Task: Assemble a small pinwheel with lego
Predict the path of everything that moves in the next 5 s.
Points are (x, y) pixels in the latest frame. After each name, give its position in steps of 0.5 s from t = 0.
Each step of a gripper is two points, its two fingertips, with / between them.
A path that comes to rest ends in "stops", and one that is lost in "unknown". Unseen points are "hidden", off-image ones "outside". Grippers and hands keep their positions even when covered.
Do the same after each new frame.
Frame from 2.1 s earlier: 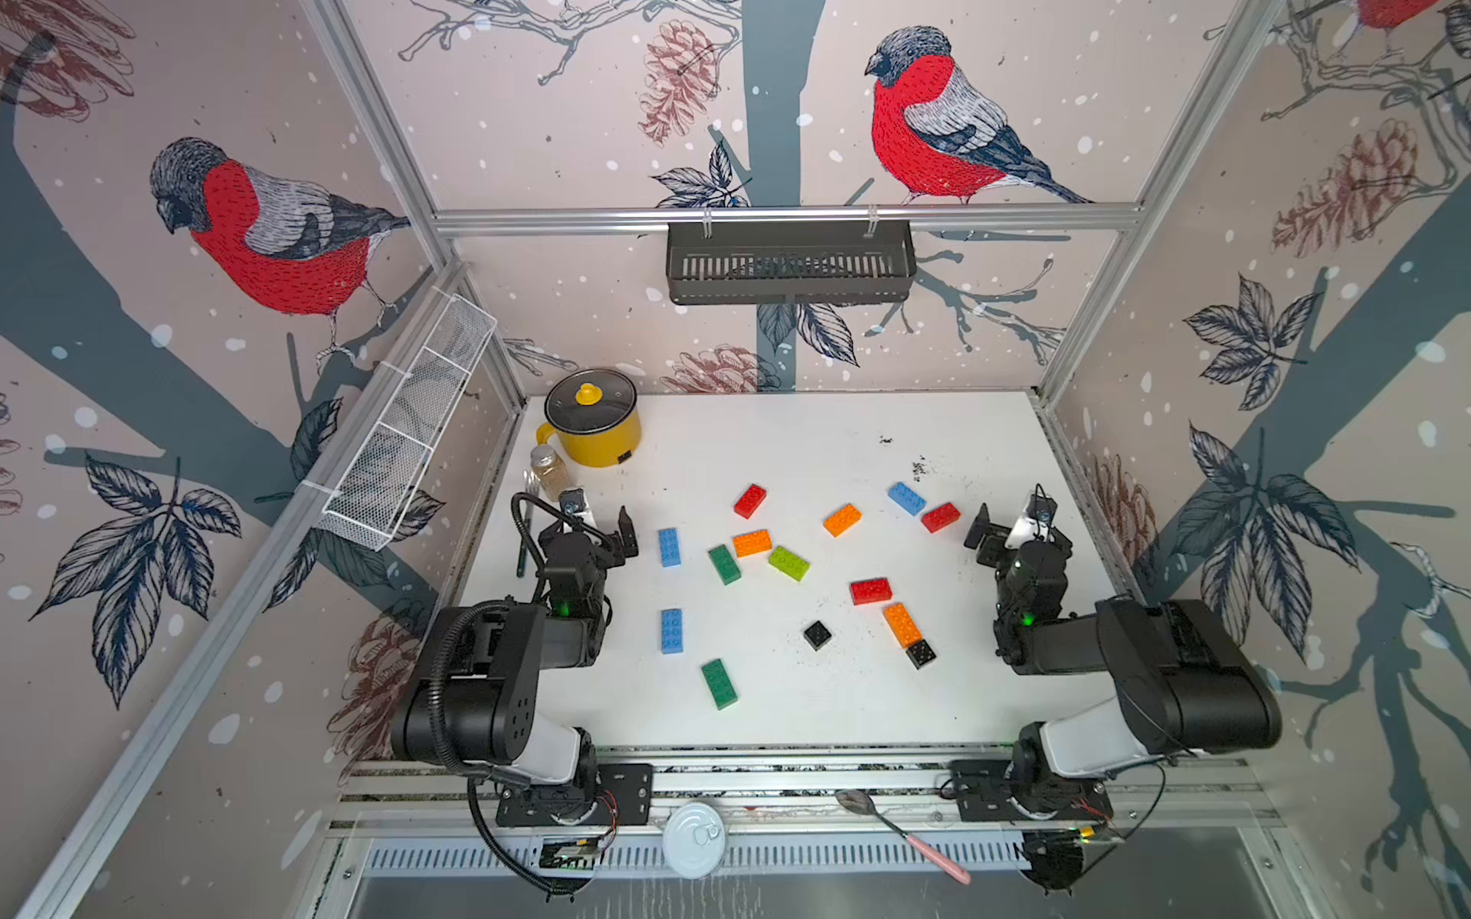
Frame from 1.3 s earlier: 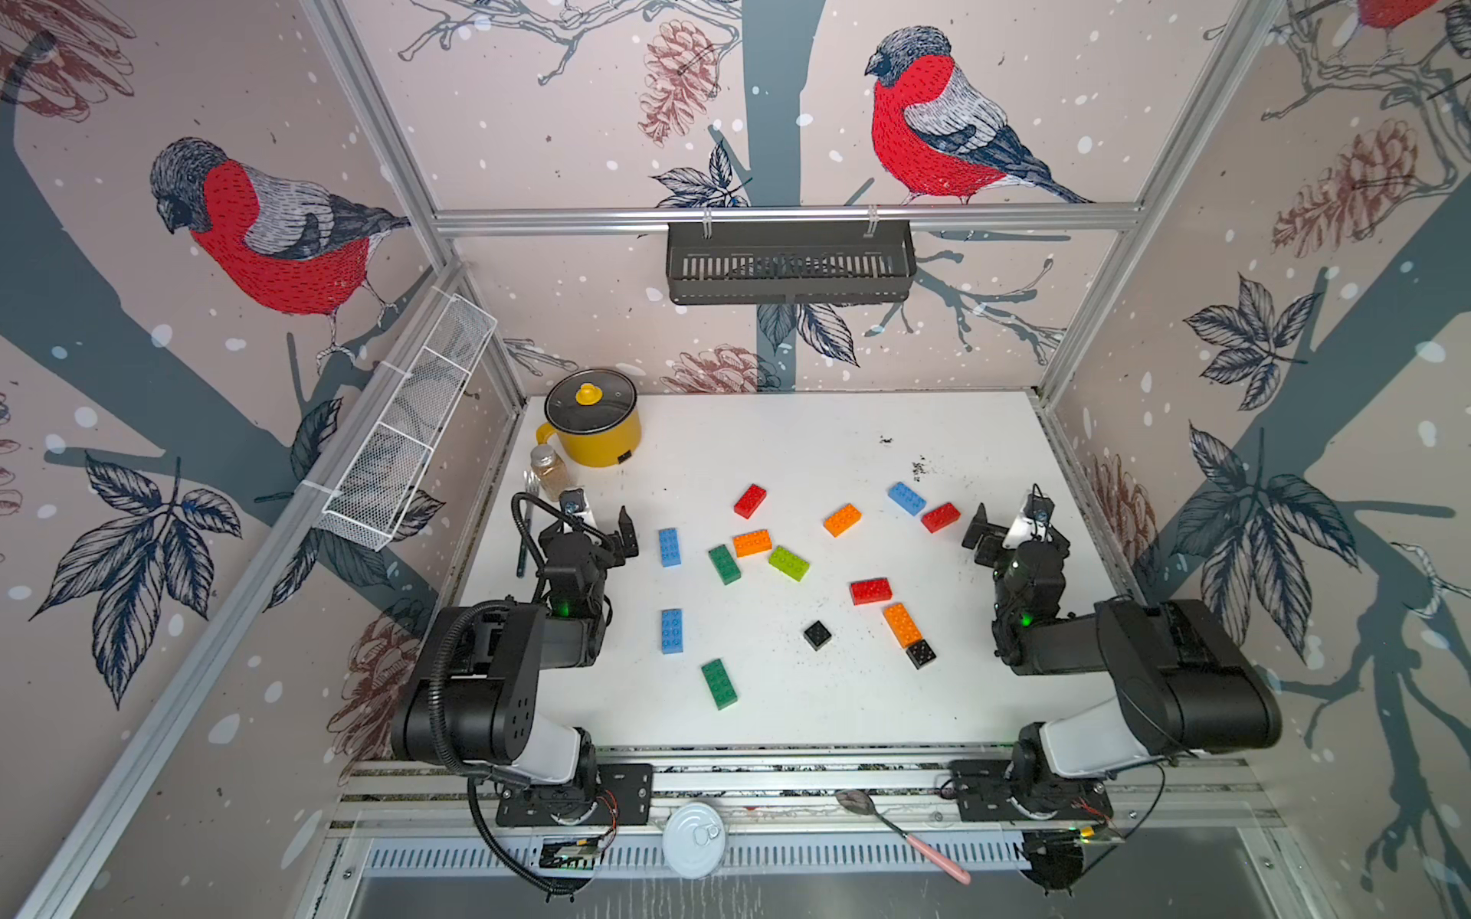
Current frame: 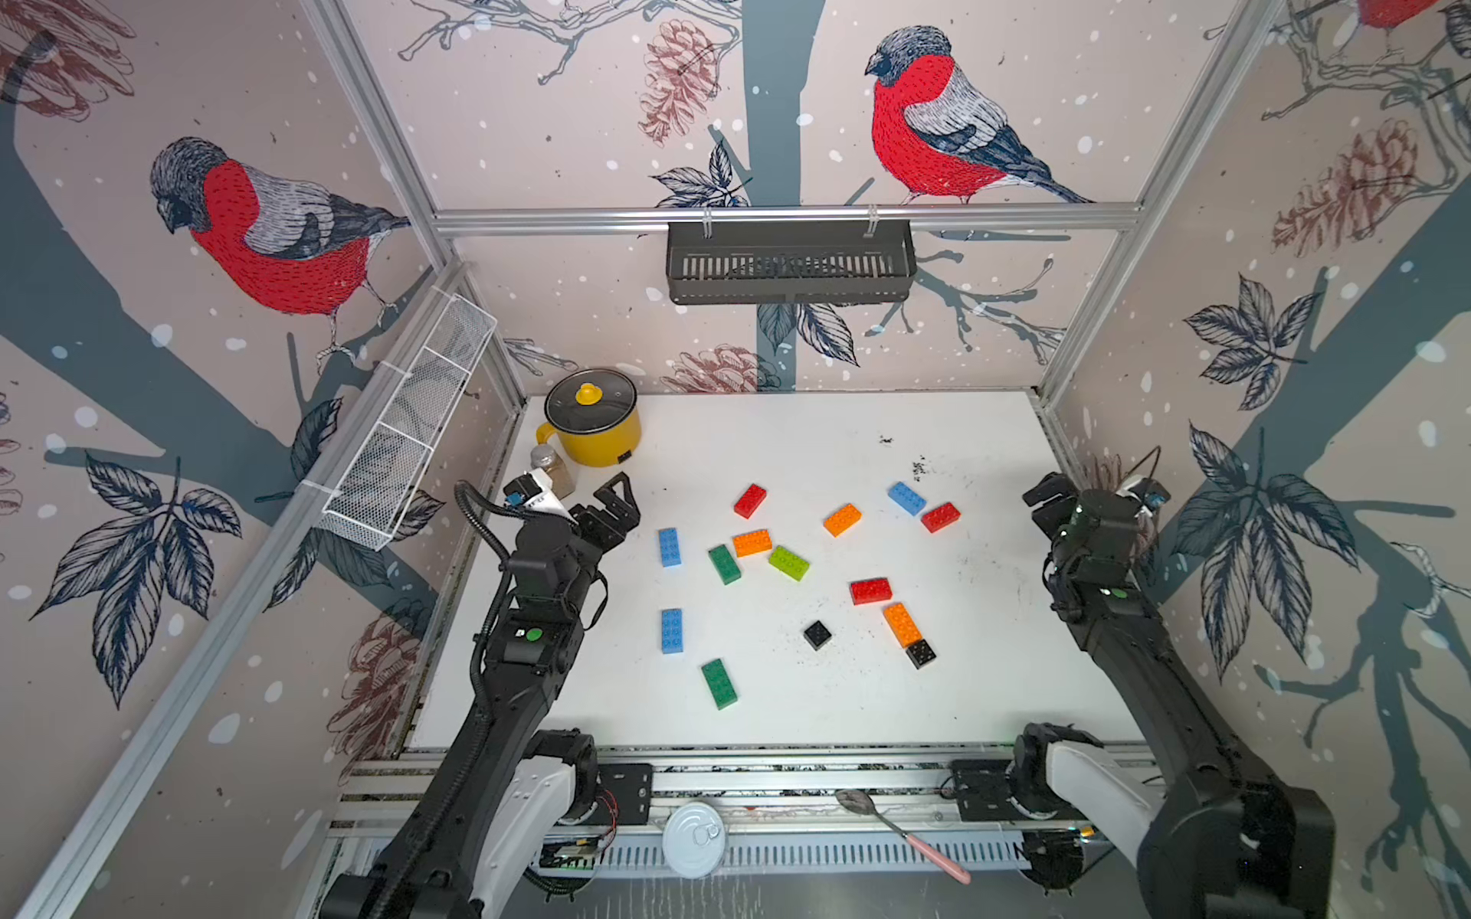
robot's left gripper: (585, 505)/(626, 477) (711, 556)/(750, 564) (705, 562)/(746, 569) (702, 567)/(744, 573) (700, 568)/(743, 573) (700, 568)/(743, 573) (705, 564)/(746, 570) (707, 541)/(751, 555) (697, 537)/(742, 555) (686, 532)/(728, 544) (684, 532)/(723, 544)
robot's right gripper: (1048, 475)/(1088, 522) (873, 555)/(919, 585) (839, 571)/(871, 600) (848, 574)/(878, 606) (855, 567)/(878, 584) (857, 580)/(874, 587) (856, 607)/(873, 609) (851, 562)/(896, 574) (941, 510)/(976, 540) (930, 492)/(955, 515) (933, 508)/(955, 525)

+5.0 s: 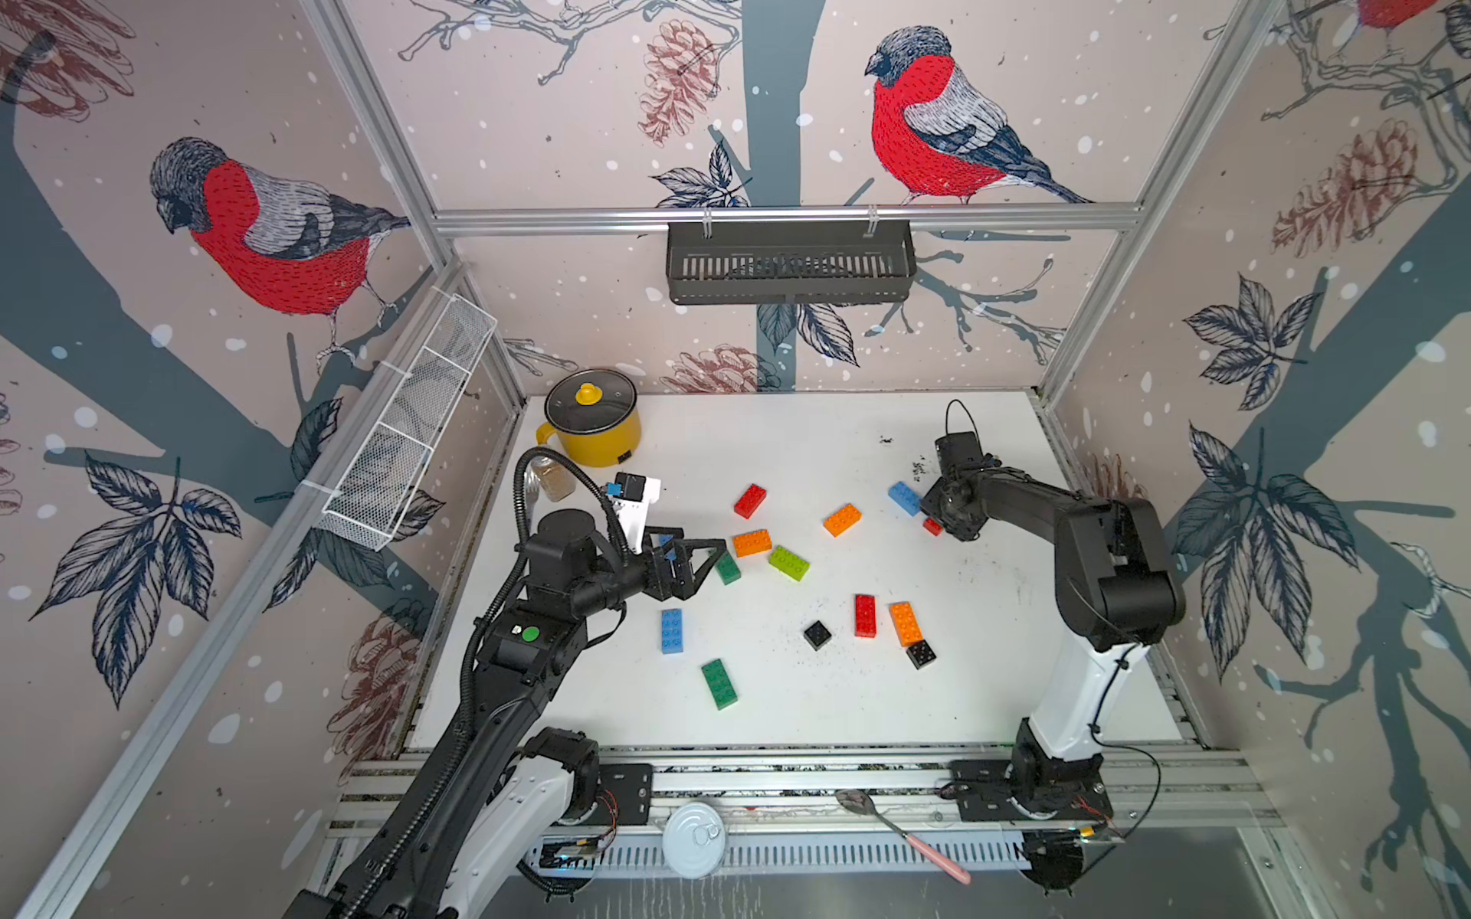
red lego brick: (938, 519) (944, 519) hidden (864, 570) stops
robot's left gripper: (684, 532)/(723, 544) (680, 531)/(720, 543) (682, 532)/(721, 544) (705, 553)/(743, 561) stops
robot's right gripper: (933, 508)/(955, 525) (941, 513)/(957, 522) (870, 523)/(887, 525) (850, 561)/(867, 560) (853, 566)/(871, 567) (854, 573)/(872, 574) stops

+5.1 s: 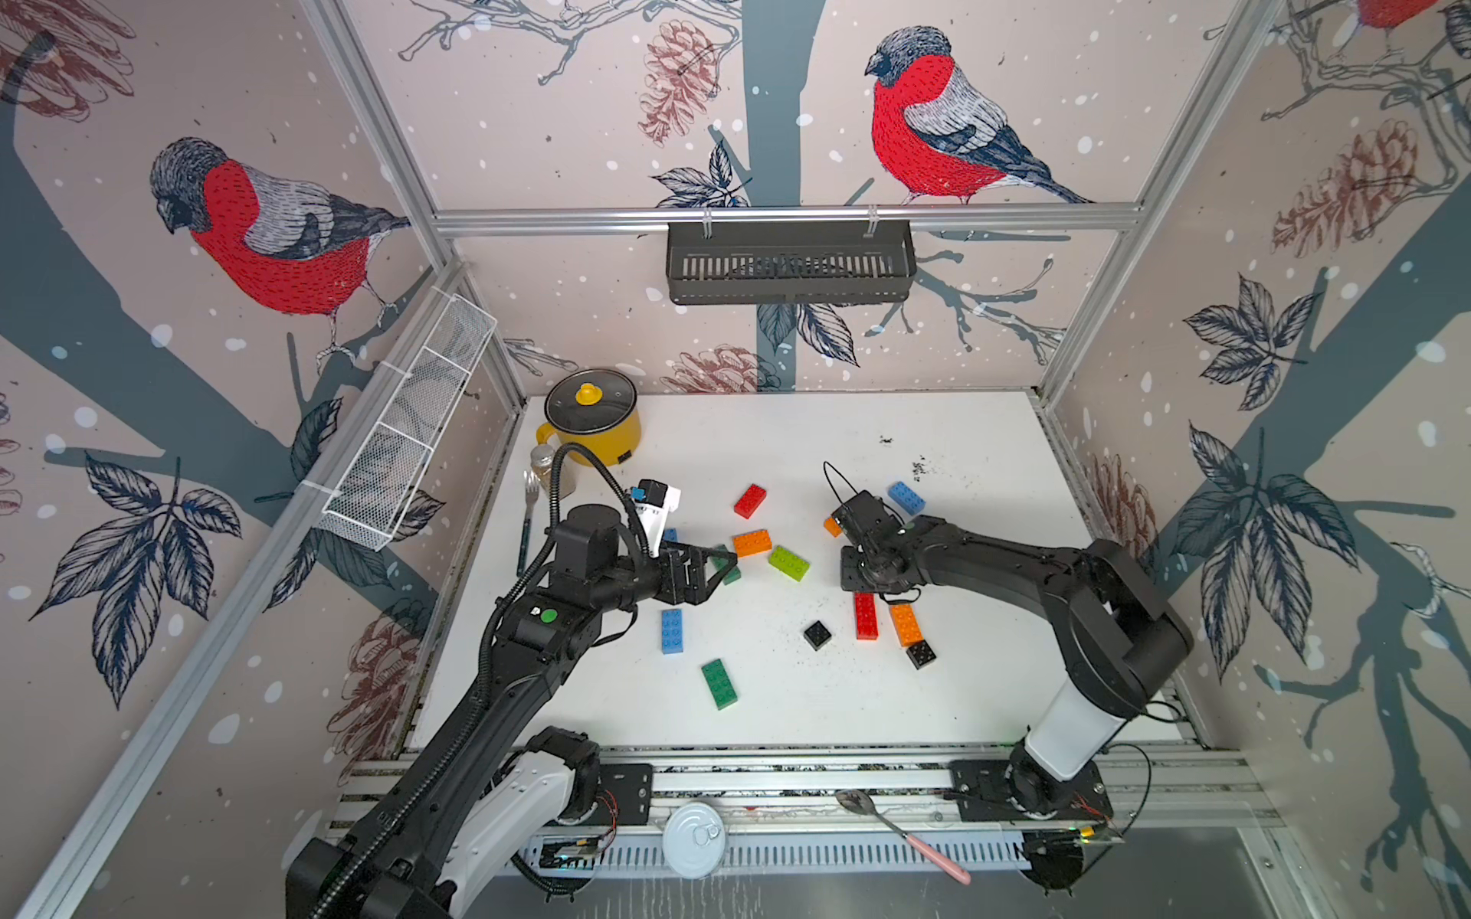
robot's left gripper: (694, 549)/(735, 558) (691, 540)/(731, 554) (688, 539)/(728, 552) (719, 559)/(756, 578) (721, 574)/(761, 591) (718, 572)/(759, 589) (715, 569)/(756, 586) (780, 593)/(818, 622) (762, 591)/(801, 632) stops
robot's right gripper: (846, 574)/(873, 576) (833, 514)/(879, 529) (814, 507)/(855, 524) (815, 506)/(843, 513) (822, 508)/(842, 512) (824, 509)/(841, 512) (835, 495)/(853, 497) (888, 561)/(907, 562) (872, 585)/(890, 586) stops

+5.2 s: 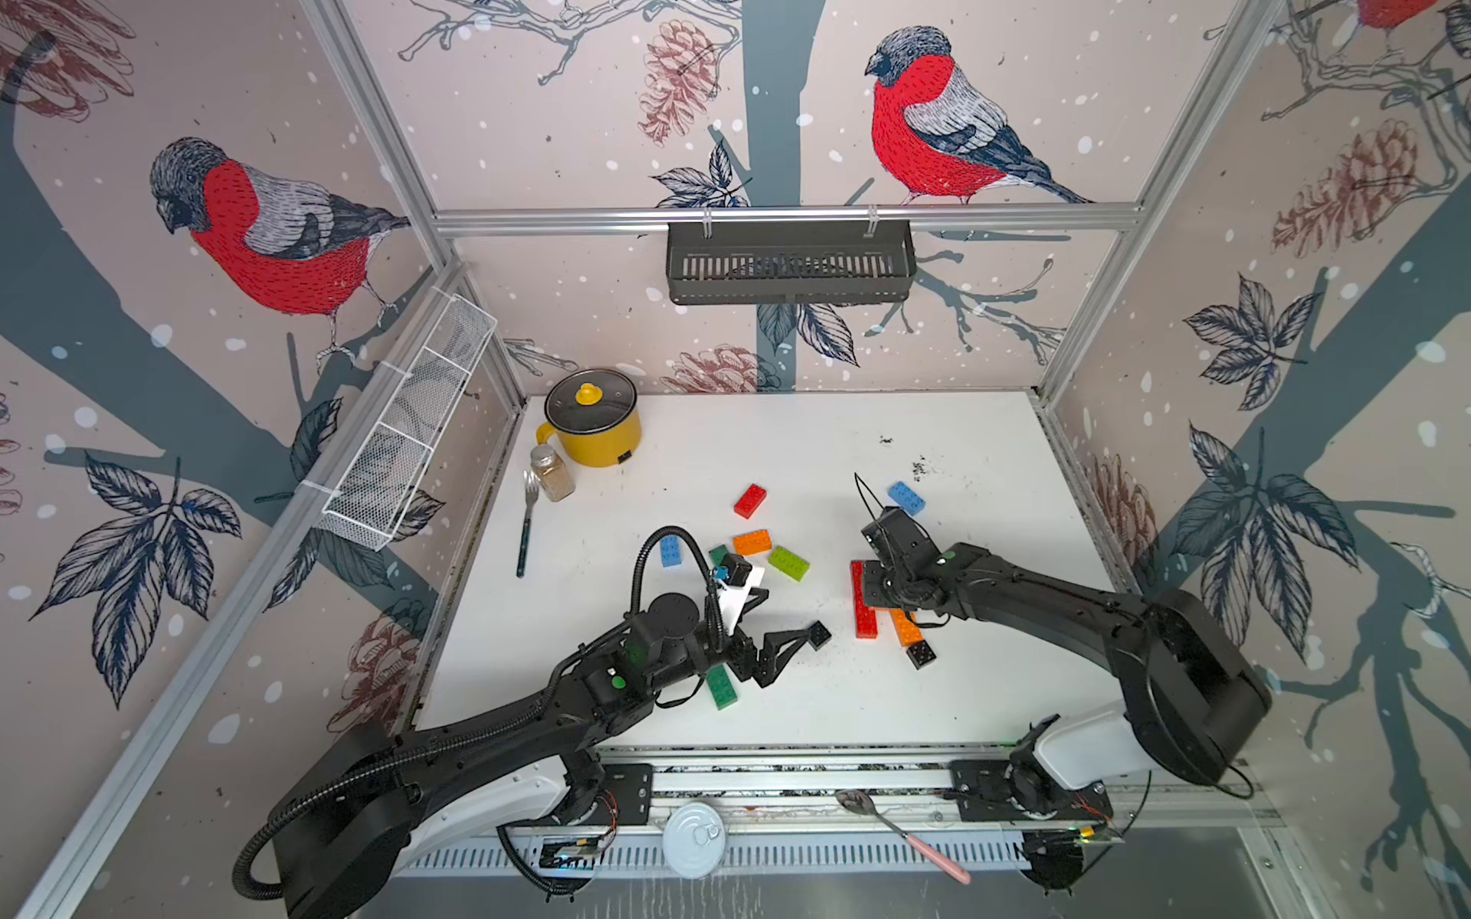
robot's left gripper: (770, 594)/(808, 634) (770, 594)/(808, 634) (770, 594)/(808, 634) (770, 593)/(808, 633) (759, 584)/(801, 619) (746, 578)/(795, 590) (772, 576)/(817, 561) (775, 573)/(804, 559) (770, 582)/(797, 572) stops
robot's right gripper: (867, 585)/(885, 586) (866, 587)/(884, 588) (865, 588)/(884, 588) (867, 590)/(886, 591) (870, 577)/(888, 577) (857, 560)/(896, 560) (905, 539)/(959, 550) (900, 546)/(946, 558) (893, 550)/(938, 563) (892, 554)/(937, 567) (902, 544)/(947, 560)

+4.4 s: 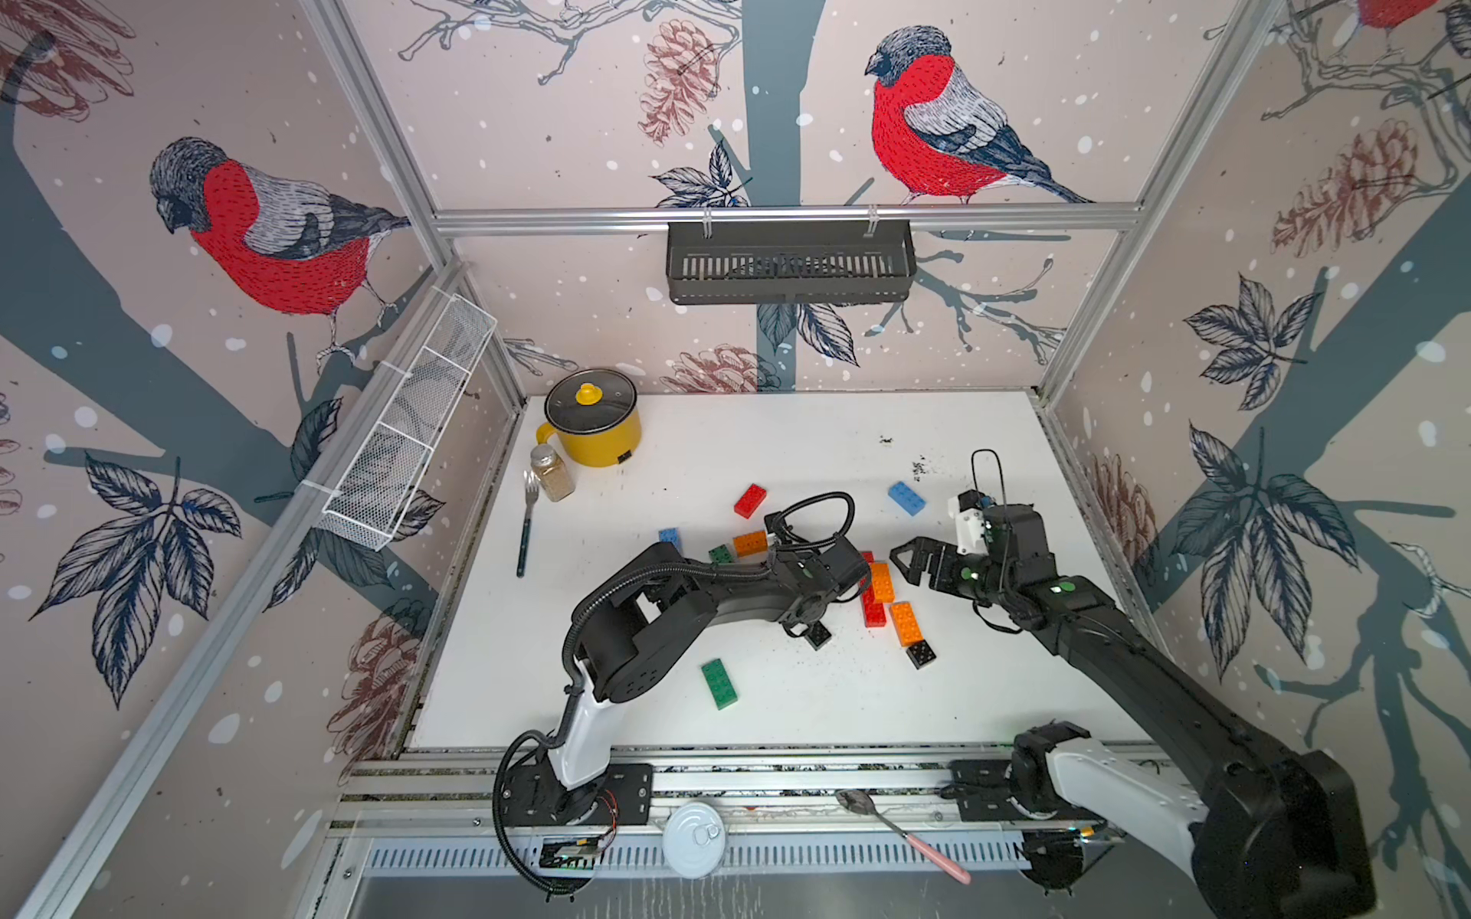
robot's left gripper: (774, 581)/(796, 574) (773, 584)/(791, 580) (822, 589)/(834, 607) (847, 594)/(850, 614) (845, 592)/(848, 611) (846, 586)/(849, 604) (848, 585)/(852, 603) (848, 584)/(852, 601) (848, 580)/(851, 597) (842, 572)/(847, 591) (832, 533)/(850, 583)
robot's right gripper: (892, 554)/(937, 566) (899, 549)/(944, 564) (901, 540)/(946, 556) (889, 557)/(936, 571) (884, 569)/(928, 581) (879, 576)/(917, 585) (874, 583)/(908, 589) (874, 586)/(907, 592) (873, 585)/(904, 591) (868, 578)/(898, 584) (859, 579)/(891, 587)

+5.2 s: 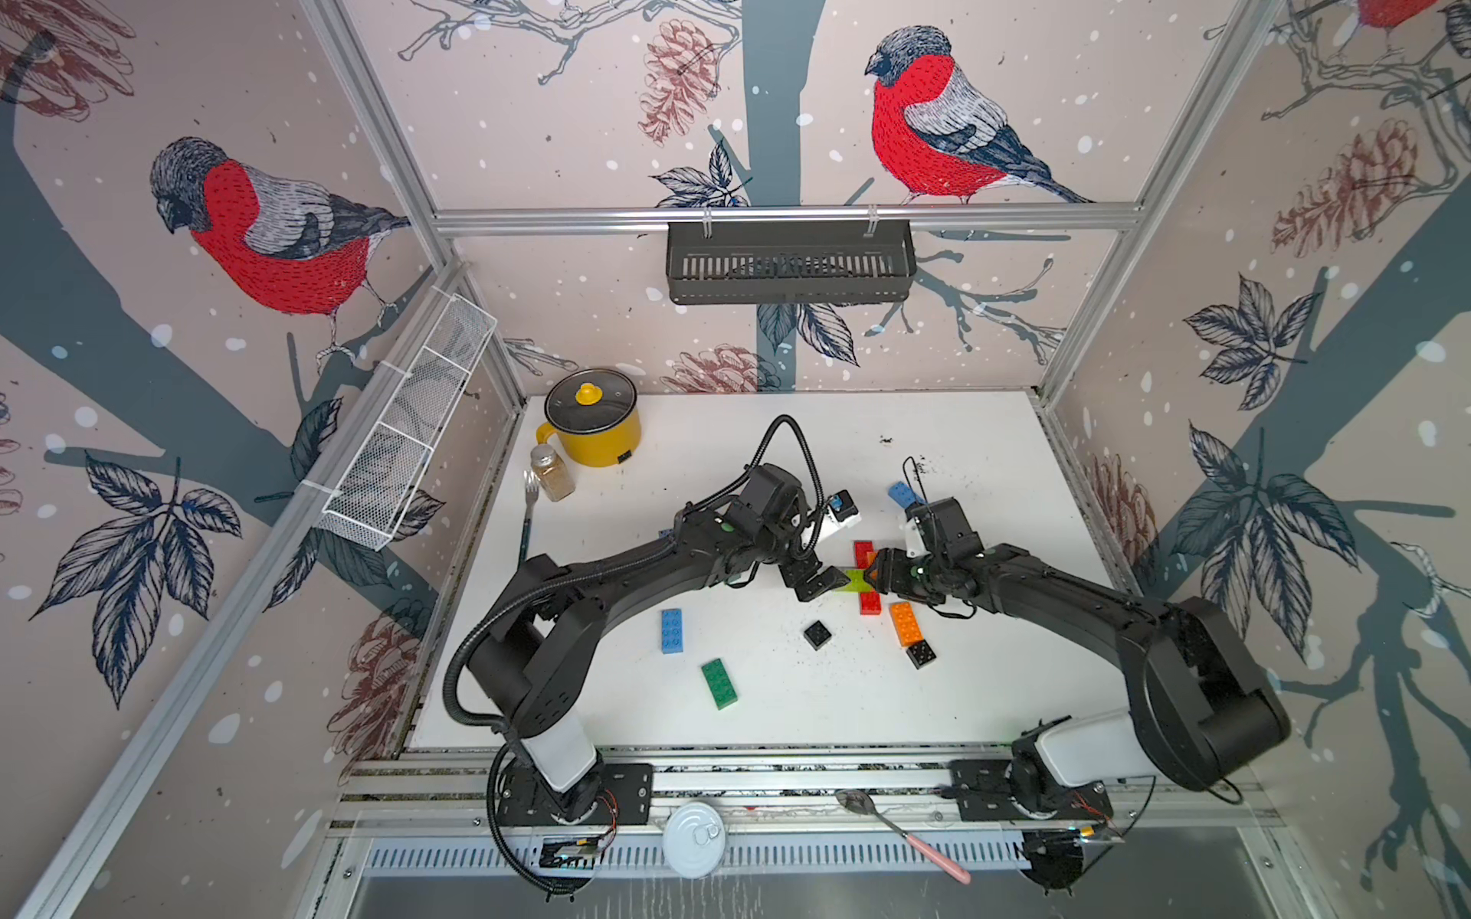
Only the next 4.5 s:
dark green lego brick: hidden (724, 563) hidden hidden hidden hidden (754, 547) (770, 558) (802, 588) hidden
robot's left gripper: (824, 529)/(847, 580) (764, 487)/(818, 510) (708, 571)/(761, 556) (713, 581)/(744, 566) (714, 578)/(738, 566) (717, 575)/(735, 568) (745, 559)/(764, 559) (759, 567)/(778, 570) (792, 597)/(811, 602) (827, 601)/(846, 603)
robot's right gripper: (864, 575)/(895, 583) (866, 562)/(899, 572) (858, 554)/(899, 567) (859, 563)/(898, 575) (858, 572)/(897, 583) (858, 578)/(898, 589) (846, 587)/(887, 599) (826, 572)/(864, 588) (844, 555)/(881, 573) (861, 565)/(897, 582)

